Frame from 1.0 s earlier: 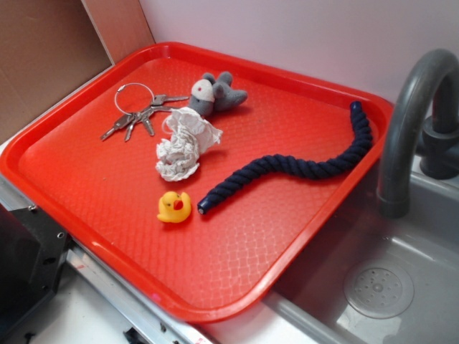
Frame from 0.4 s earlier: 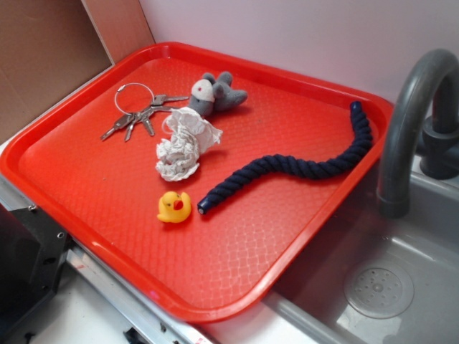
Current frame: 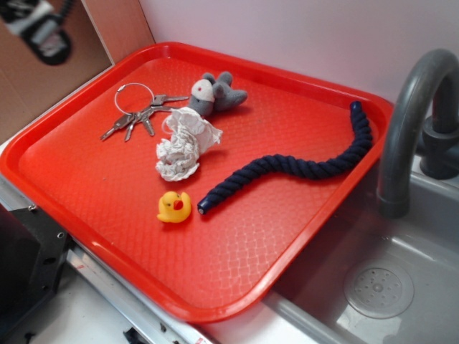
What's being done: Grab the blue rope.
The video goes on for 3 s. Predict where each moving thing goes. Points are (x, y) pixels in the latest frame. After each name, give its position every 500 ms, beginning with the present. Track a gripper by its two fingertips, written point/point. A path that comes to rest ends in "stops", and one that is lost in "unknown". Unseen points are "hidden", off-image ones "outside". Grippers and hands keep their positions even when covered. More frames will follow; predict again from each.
dark blue rope: (304, 168) (304, 168) (304, 168) (304, 168) (304, 168) (301, 164) (252, 116)
robot's right gripper: (49, 26)/(73, 53) (180, 72)/(203, 105) (245, 115)/(264, 155) (271, 149)/(289, 191) (291, 163)/(304, 197) (296, 169)/(302, 187) (243, 126)/(254, 139)

